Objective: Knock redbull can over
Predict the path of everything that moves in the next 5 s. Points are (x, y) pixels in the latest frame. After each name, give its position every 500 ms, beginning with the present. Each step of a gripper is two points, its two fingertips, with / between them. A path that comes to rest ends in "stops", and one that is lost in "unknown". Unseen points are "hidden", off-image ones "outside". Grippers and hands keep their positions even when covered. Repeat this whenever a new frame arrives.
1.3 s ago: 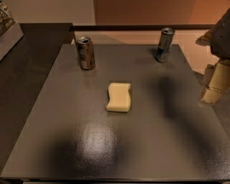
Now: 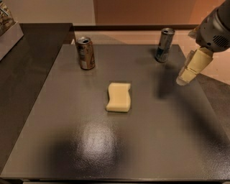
blue and silver Red Bull can: (165, 45) (165, 45) (165, 45) (165, 45) (165, 45) (165, 45) (165, 45) (165, 45) (167, 43) (168, 42) (168, 41)
robot gripper: (181, 83)/(189, 34) (174, 72)/(183, 36) (167, 61)/(177, 37) (161, 53)/(172, 37) (159, 51)/(169, 36) (157, 48)/(167, 35) (156, 47)/(166, 34) (157, 44)/(164, 35) (161, 40)/(165, 35) (162, 38)/(165, 33) (161, 38)/(164, 33)

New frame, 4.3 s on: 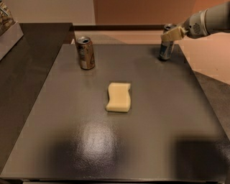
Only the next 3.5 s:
blue and silver Red Bull can: (168, 42) (168, 42) (169, 46) (170, 52) (171, 59) (166, 63) (157, 68) (150, 74)
robot gripper: (162, 37)/(166, 33) (161, 38)/(164, 33) (161, 44)/(163, 37) (162, 51)/(163, 44) (162, 59)/(163, 51) (158, 64)/(159, 55) (155, 70)/(155, 55) (153, 74)/(153, 55)

